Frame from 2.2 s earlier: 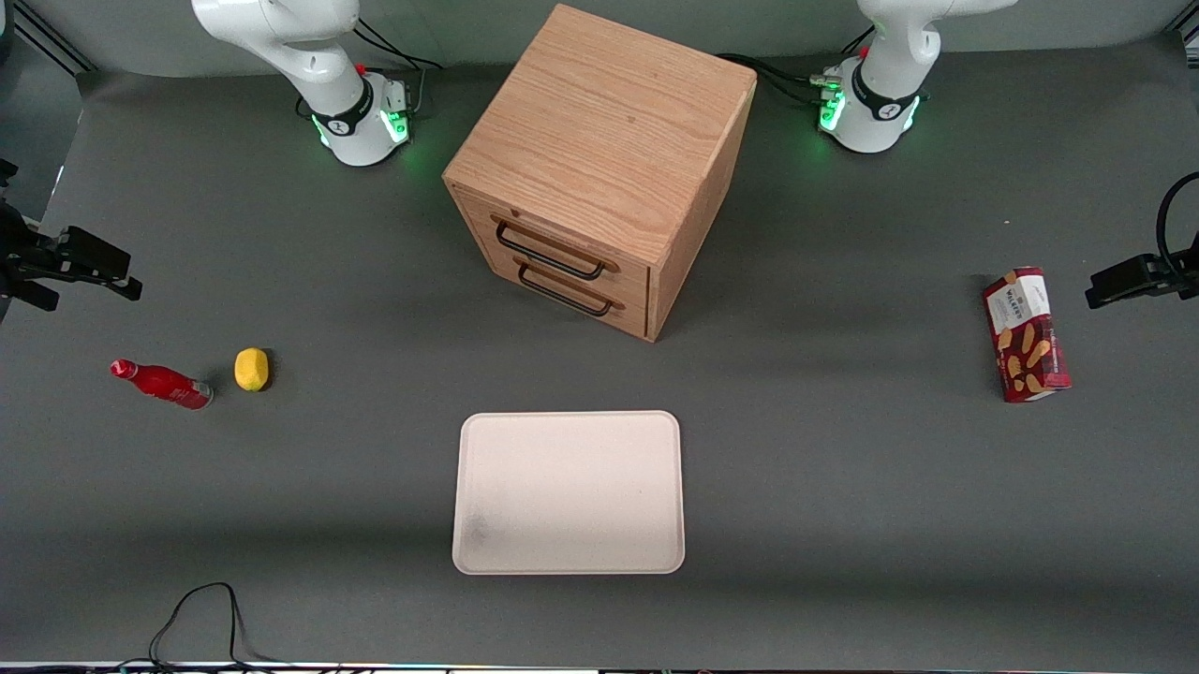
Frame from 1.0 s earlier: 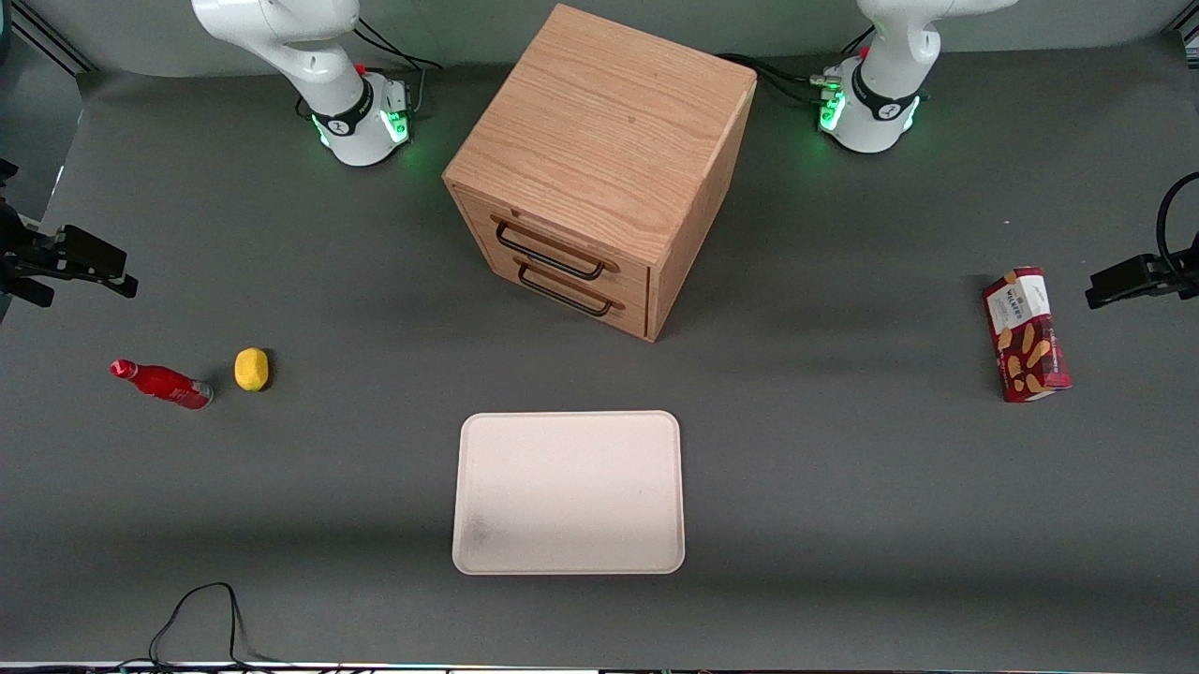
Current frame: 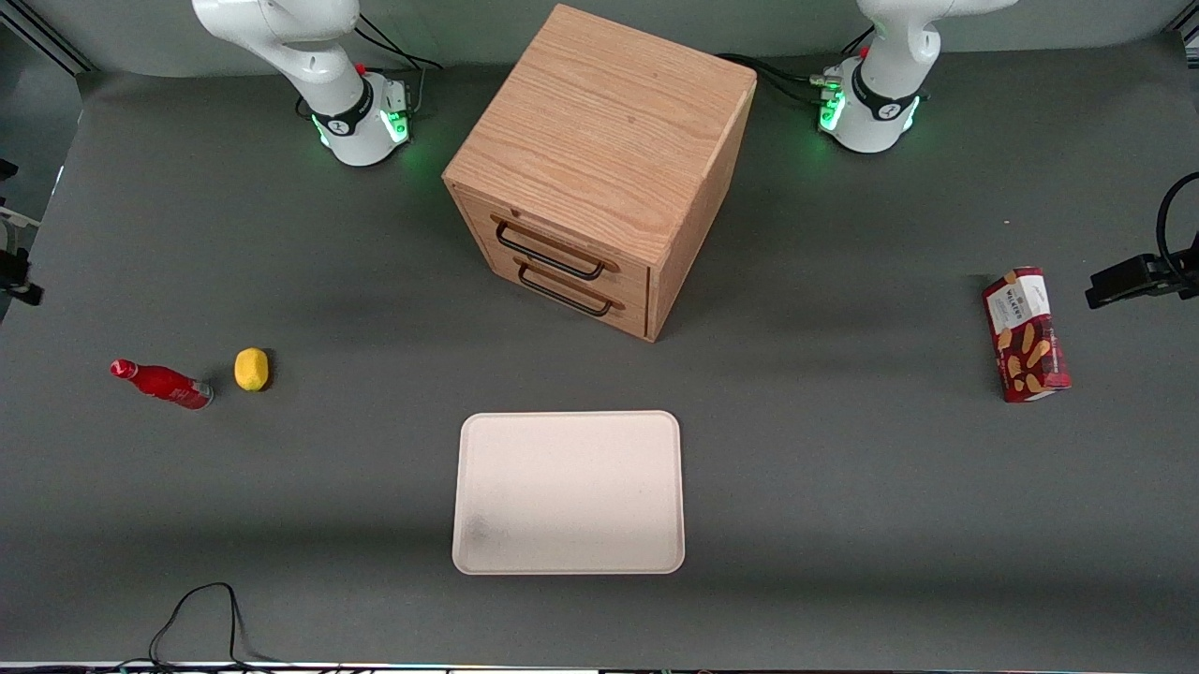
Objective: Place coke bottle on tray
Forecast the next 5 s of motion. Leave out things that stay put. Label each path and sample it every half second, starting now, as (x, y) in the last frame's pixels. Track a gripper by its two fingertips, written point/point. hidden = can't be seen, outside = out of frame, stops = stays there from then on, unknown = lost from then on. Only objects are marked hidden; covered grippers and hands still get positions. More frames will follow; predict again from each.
red coke bottle: (165, 384) (165, 384) (165, 384) (165, 384) (165, 384) (165, 384) (165, 384) (165, 384) (165, 384) (148, 383) (96, 365)
gripper: outside/(44, 300) outside outside outside/(47, 311) (35, 344)/(97, 331) (74, 356)/(131, 343) (96, 371)/(151, 355) (105, 378)/(159, 361) (115, 380)/(162, 364) (127, 382)/(146, 376) (17, 353)/(40, 343)

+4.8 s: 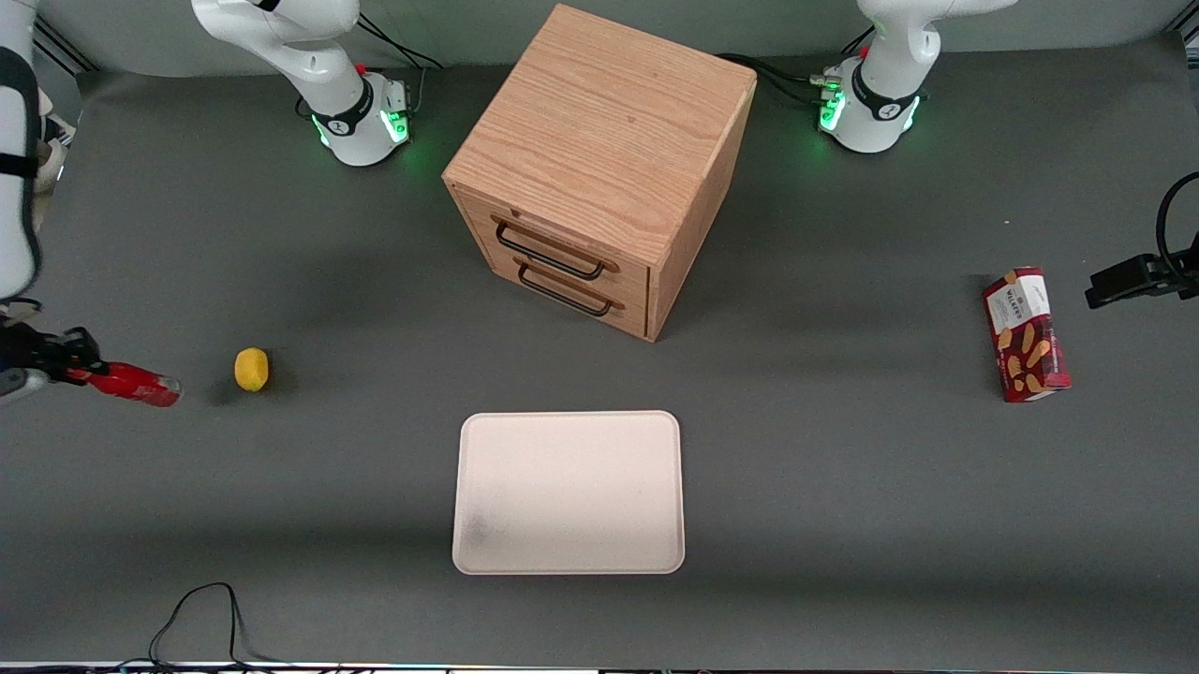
red coke bottle: (129, 382) (60, 347) (96, 344) (267, 382) (398, 421) (436, 461) (463, 492) (476, 511) (485, 524) stops
gripper: (90, 380)/(110, 372) outside outside/(22, 321) (218, 383)/(246, 372) (387, 397)/(414, 392) (414, 432)/(439, 428) (441, 486)/(463, 483) (462, 507)/(482, 504) (452, 511)/(492, 506) (430, 497)/(491, 489) (328, 407)/(402, 406)

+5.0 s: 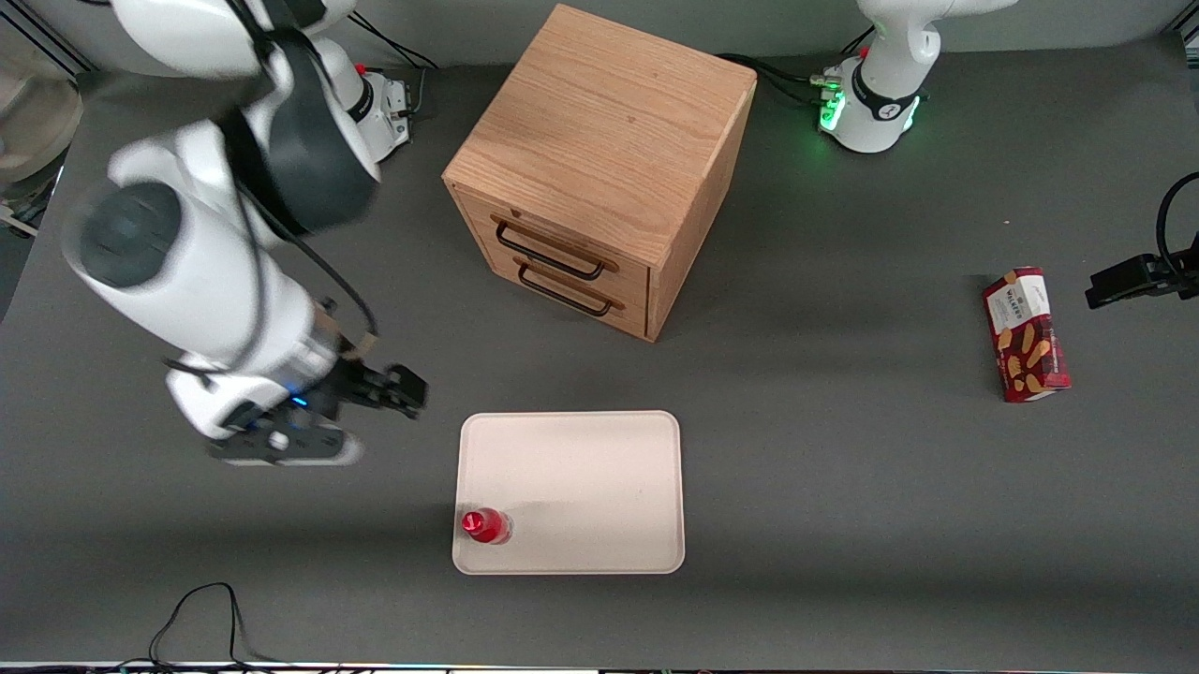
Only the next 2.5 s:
gripper: (338, 412)/(411, 411) (149, 320)/(223, 320) (78, 302)/(151, 293) (40, 306)/(118, 299) (45, 301)/(123, 293) (57, 290)/(133, 282)

